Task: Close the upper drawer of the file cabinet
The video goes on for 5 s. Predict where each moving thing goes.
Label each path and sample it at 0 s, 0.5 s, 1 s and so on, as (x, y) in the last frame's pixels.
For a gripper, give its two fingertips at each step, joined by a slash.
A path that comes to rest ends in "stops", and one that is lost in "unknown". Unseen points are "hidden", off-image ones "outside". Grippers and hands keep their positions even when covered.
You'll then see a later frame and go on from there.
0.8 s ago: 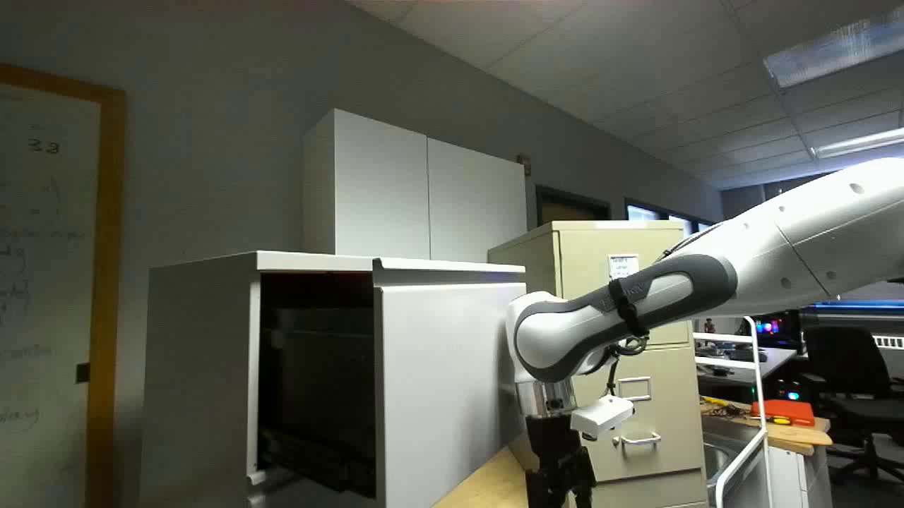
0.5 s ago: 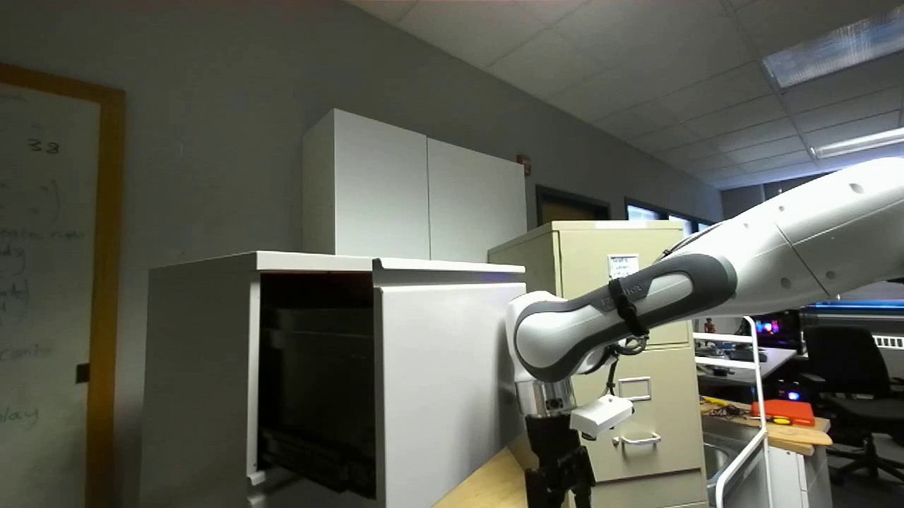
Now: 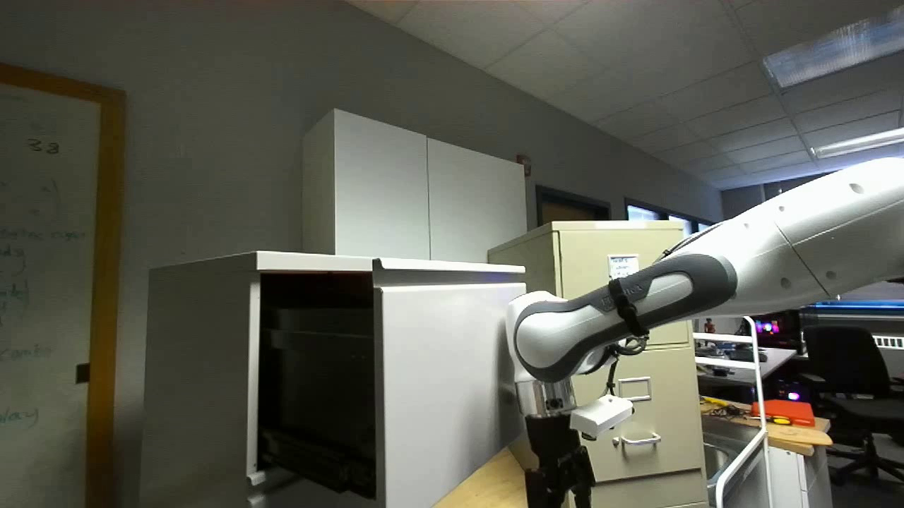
light grey file cabinet drawer: (395, 378) (395, 378) (395, 378) (395, 378) (395, 378) (395, 378) (391, 377) (380, 375) (360, 370) (350, 368) (339, 365)
gripper: outside outside outside outside (566, 476)/(550, 488) (518, 440)/(518, 440) (493, 409)/(493, 410) (467, 393)/(467, 394) (420, 383)/(420, 383) (394, 367)/(394, 367) (377, 365)/(376, 365)

